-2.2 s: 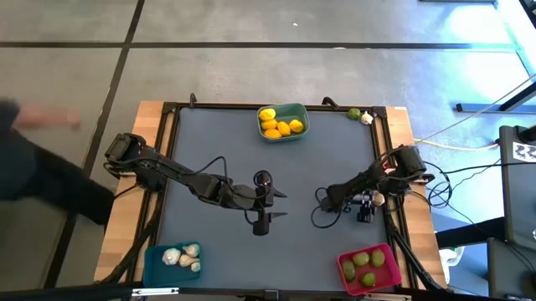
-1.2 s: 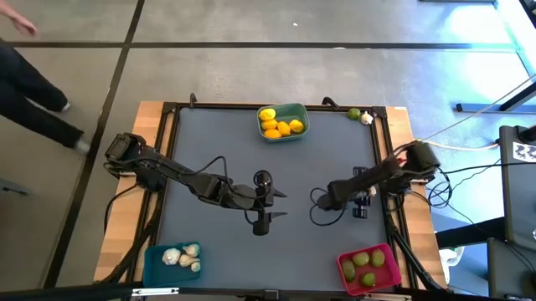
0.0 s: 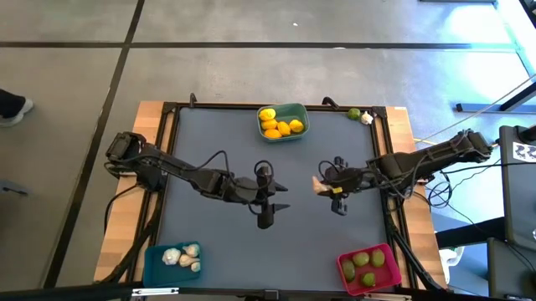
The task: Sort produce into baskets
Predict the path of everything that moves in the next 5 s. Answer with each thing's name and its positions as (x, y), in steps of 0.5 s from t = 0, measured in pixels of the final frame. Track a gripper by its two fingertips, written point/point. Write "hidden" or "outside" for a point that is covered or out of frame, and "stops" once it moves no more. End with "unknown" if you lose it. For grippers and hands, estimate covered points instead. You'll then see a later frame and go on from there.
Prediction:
pinkish garlic bulb: (319, 186) (303, 185) (296, 184) (293, 183) (290, 184) (277, 192) (244, 215) (210, 239) hidden hidden (190, 265)
robot's left gripper: (288, 191)/(289, 206) (292, 184)/(295, 197) (295, 180)/(299, 192) (296, 183)/(298, 190) (294, 183)/(296, 191) (281, 187)/(283, 195) (247, 186)/(250, 193) (212, 232)/(214, 239) (187, 255)/(190, 262) (182, 251)/(189, 263) (206, 233)/(212, 244)
robot's right gripper: (319, 193)/(320, 186) (304, 193)/(303, 185) (296, 193)/(295, 184) (294, 195)/(293, 186) (306, 199)/(304, 183) (321, 197)/(320, 182) (319, 195)/(318, 180) (319, 195)/(318, 180) (319, 195)/(318, 180) (319, 195)/(318, 180) (317, 186)/(319, 171)

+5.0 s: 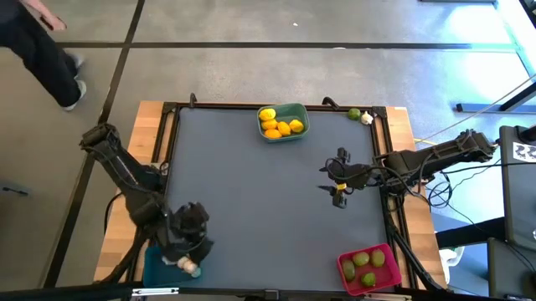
pink basket: (368, 269) (368, 269) (368, 269) (368, 269) (368, 266) (368, 259) stops
robot's left gripper: (206, 233)/(212, 244) (235, 186)/(241, 198) (250, 144)/(254, 157) (252, 127)/(256, 140) stops
robot's right gripper: (317, 186)/(319, 171) (329, 149)/(337, 138) (340, 124)/(350, 116) (347, 118)/(358, 112) (349, 116)/(360, 111) (347, 115)/(358, 111) (351, 117)/(357, 115) (348, 120)/(354, 117) (347, 143)/(353, 139) (345, 177)/(349, 172) (346, 215)/(349, 209)

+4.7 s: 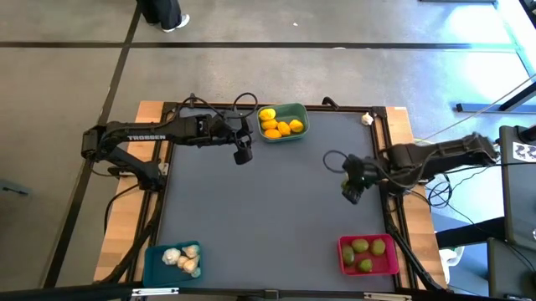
robot's right gripper: (345, 190)/(349, 184) (352, 232)/(354, 226) (366, 263)/(369, 257) (371, 268)/(378, 256) (354, 251)/(361, 238) (334, 197)/(344, 187) (342, 157)/(354, 147) (350, 137)/(361, 127) (355, 126)/(364, 117) (364, 126)/(371, 117) (362, 125)/(368, 116)

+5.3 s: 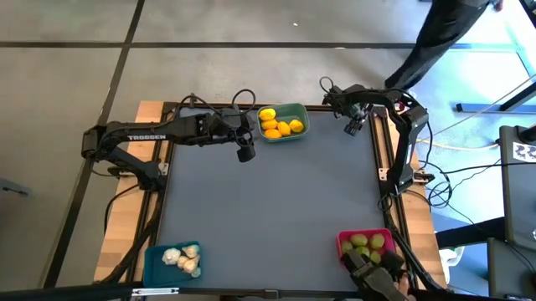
white garlic bulb: hidden hidden hidden hidden (308, 141) (302, 147) (298, 152) (296, 160) (273, 189) (235, 230) hidden
robot's left gripper: (256, 123)/(261, 137) (256, 123)/(261, 137) (256, 123)/(261, 137) (257, 127)/(262, 141) (268, 129)/(272, 143) (291, 141)/(293, 156) (297, 148)/(299, 161) (297, 154)/(297, 159) (282, 185)/(282, 191) (231, 226)/(232, 232) (181, 265)/(181, 271)
robot's right gripper: (364, 125)/(370, 116) (355, 123)/(361, 113) (357, 120)/(360, 115) (341, 120)/(344, 115) (315, 139)/(318, 134) (298, 155)/(299, 149) (294, 158)/(295, 153) (303, 167)/(303, 156) (333, 179)/(333, 164) (326, 193)/(326, 178) (323, 210)/(322, 196)

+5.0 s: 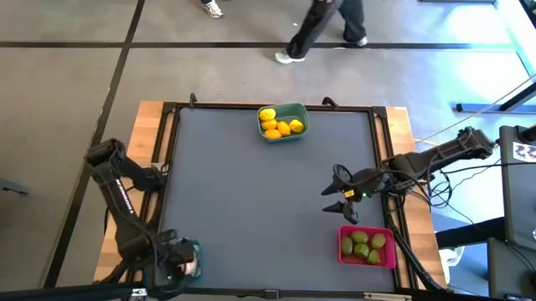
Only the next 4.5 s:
robot's left gripper: (181, 265)/(181, 271) (174, 257)/(176, 271) (206, 229)/(205, 236) (231, 195)/(231, 196) (232, 171)/(232, 171) (219, 164)/(219, 164) (213, 165)/(213, 165) stops
robot's right gripper: (323, 210)/(322, 196) (324, 216)/(323, 202) (320, 203)/(319, 191) (318, 180)/(318, 180) (328, 171)/(328, 171) (335, 165)/(335, 164) stops

